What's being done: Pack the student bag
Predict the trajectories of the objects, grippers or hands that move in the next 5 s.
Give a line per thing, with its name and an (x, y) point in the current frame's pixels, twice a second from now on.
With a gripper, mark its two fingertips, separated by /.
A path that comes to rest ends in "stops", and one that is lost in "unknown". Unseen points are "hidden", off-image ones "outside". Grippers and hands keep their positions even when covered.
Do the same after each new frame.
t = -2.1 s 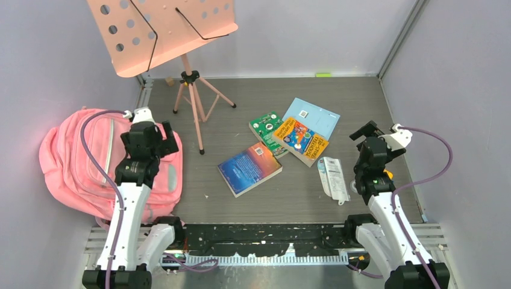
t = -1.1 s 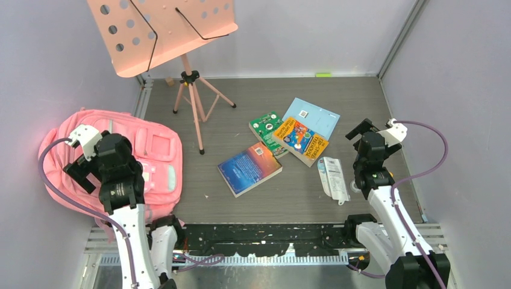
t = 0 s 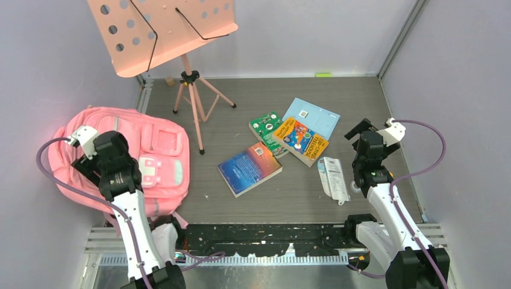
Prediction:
pink backpack: (120, 162) (145, 161) (152, 165) (156, 167) (158, 168) (157, 168) (157, 168) (157, 168) (157, 170) (158, 171) (185, 171)
robot's left gripper: (93, 172)/(109, 156) (111, 158)/(114, 156) (104, 165)/(126, 147) (110, 163)/(133, 145) (113, 161)/(137, 144) (115, 160)/(139, 143) (116, 159)/(141, 143) (117, 159)/(141, 143) (118, 159)/(142, 143) (110, 162)/(134, 145) (119, 157)/(145, 142)
robot's right gripper: (357, 128)/(377, 144) (358, 128)/(377, 144) (324, 124)/(345, 133) (241, 148)/(261, 147) (208, 159)/(226, 157) (200, 159)/(216, 158) (198, 159)/(214, 160) (197, 159)/(212, 161) (196, 167)/(207, 166) (196, 171)/(198, 169) (220, 168)/(222, 166)

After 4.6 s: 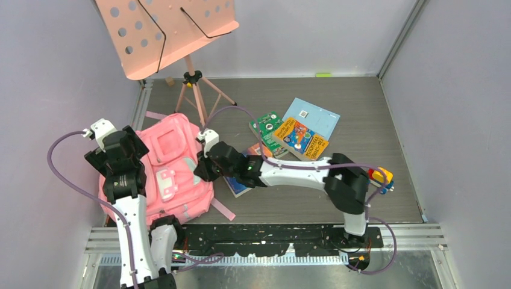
pink backpack: (158, 171) (197, 170) (234, 164) (246, 168) (245, 172) (245, 172) (248, 172) (254, 169) (264, 158) (267, 166) (261, 170)
yellow picture book: (300, 141) (301, 139) (304, 135) (304, 134) (304, 134) (304, 134) (305, 134) (308, 134) hidden (311, 133) (312, 133)
robot's left gripper: (109, 163)/(133, 145) (126, 154)/(152, 141) (162, 152)/(186, 146) (185, 168)/(202, 157) (178, 172)/(196, 159) (183, 184)/(196, 172) (192, 178)/(194, 177) (199, 166)/(200, 166) (211, 155)/(211, 155) (213, 165)/(214, 165) (196, 157)/(214, 154)
robot's right gripper: (196, 172)/(198, 171) (232, 167)/(234, 165) (285, 151)/(289, 150) (292, 144)/(315, 141) (287, 152)/(310, 147) (288, 158)/(310, 156) (289, 158)/(300, 159) (302, 155)/(303, 155) (311, 141)/(312, 141) (301, 128)/(323, 129) (312, 166)/(335, 172)

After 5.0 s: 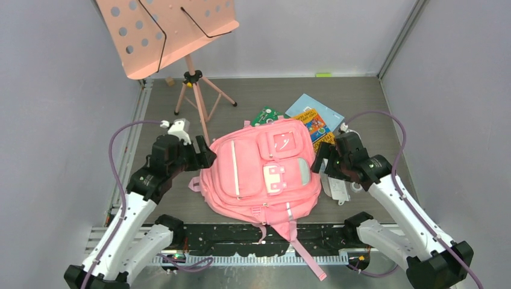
pink backpack: (260, 171) (260, 171) (264, 158) (267, 149) (267, 148) (266, 147) (266, 146) (266, 145) (266, 145) (267, 145) (266, 152)
robot's left gripper: (199, 157)/(216, 155) (235, 183)/(251, 189) (246, 198)/(260, 206) (256, 201)/(268, 206) (259, 202)/(268, 204) (265, 196)/(271, 197) (262, 195)/(268, 195) (263, 193)/(264, 193) (248, 190)/(249, 190) (229, 187)/(230, 186) (224, 188)/(225, 188)
robot's right gripper: (312, 168)/(334, 174) (302, 182)/(316, 187) (306, 161)/(308, 162) (308, 149)/(310, 150) (308, 146)/(310, 147) (308, 144)/(310, 146) (307, 143)/(310, 144) (308, 143)/(310, 144) (311, 145)/(313, 146) (312, 146)/(315, 147) (313, 135)/(335, 140)

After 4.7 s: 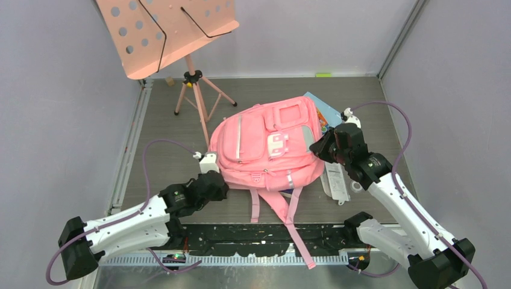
pink backpack: (267, 145) (266, 159) (266, 159) (266, 159) (266, 159) (268, 158) (269, 159) (268, 162) (268, 166) stops
robot's left gripper: (226, 186)/(226, 186) (224, 190)/(225, 190) (226, 191)/(227, 191) (227, 190)/(228, 191) (229, 190)/(230, 190) (228, 182)/(229, 182) (218, 166)/(219, 167) (210, 161)/(212, 161) (213, 165)/(214, 165) (217, 172)/(218, 173) (216, 172)/(216, 173)
robot's right gripper: (313, 147)/(316, 148) (306, 133)/(329, 134) (246, 183)/(261, 165) (234, 192)/(248, 175) (239, 186)/(249, 177) (246, 178)/(246, 177) (250, 177)/(251, 176) (251, 181)/(251, 181) (250, 185)/(254, 181) (225, 182)/(241, 164) (227, 171)/(232, 166)

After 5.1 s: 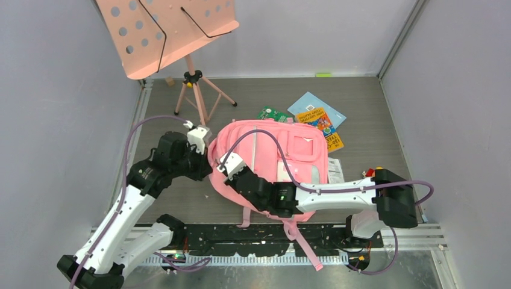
pink backpack: (269, 169) (273, 171) (275, 172) (274, 173) (274, 173) (276, 174) (276, 175) (274, 172) (272, 169) (266, 165) (241, 155)
robot's left gripper: (211, 169)/(212, 170) (213, 160)/(214, 161) (214, 155)/(215, 155) (222, 148)/(223, 148) (232, 142)/(233, 142) (240, 136)/(241, 136) (217, 130)/(235, 136) (209, 157)/(228, 158) (216, 162)/(217, 162) (208, 156)/(209, 156) (194, 130)/(195, 131)
robot's right gripper: (230, 167)/(231, 166) (244, 171)/(244, 171) (251, 177)/(251, 177) (257, 180)/(257, 180) (256, 184)/(257, 184) (256, 183)/(257, 183) (259, 175)/(260, 175) (261, 170)/(261, 169) (277, 150)/(277, 150) (289, 137)/(289, 136) (276, 137)/(276, 137)

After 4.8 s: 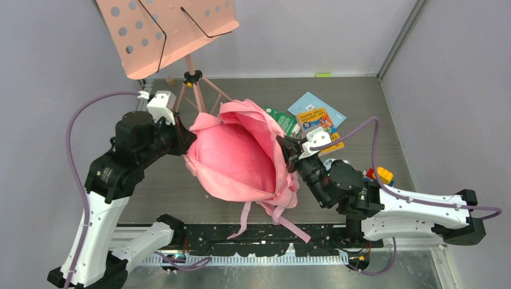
pink backpack: (242, 156) (237, 152) (233, 132) (246, 134) (258, 136) (264, 137) (265, 138) (263, 138) (256, 138) (246, 139) (244, 140)
pink music stand: (175, 52) (175, 52) (175, 52) (175, 52) (175, 52) (175, 52) (175, 52) (175, 52) (175, 52) (164, 54) (161, 56)
blue and orange book: hidden (221, 179) (221, 179) (221, 179) (221, 179) (221, 179) (221, 179) (221, 179) (215, 181) (202, 185) (199, 187)
robot's left gripper: (194, 135)/(195, 135) (197, 121)/(198, 122) (196, 89)/(198, 89) (212, 93)/(213, 93) (227, 87)/(228, 87) (234, 92)/(235, 92) (228, 97)/(229, 98) (225, 99)/(226, 100) (223, 99)/(224, 99) stops
robot's right gripper: (280, 134)/(281, 134) (276, 130)/(277, 130) (284, 121)/(284, 121) (293, 121)/(294, 121) (299, 119)/(323, 122) (304, 104)/(334, 106) (348, 101)/(372, 112) (315, 140)/(337, 143) (303, 140)/(324, 138) (304, 137)/(324, 131) (310, 133)/(319, 130)

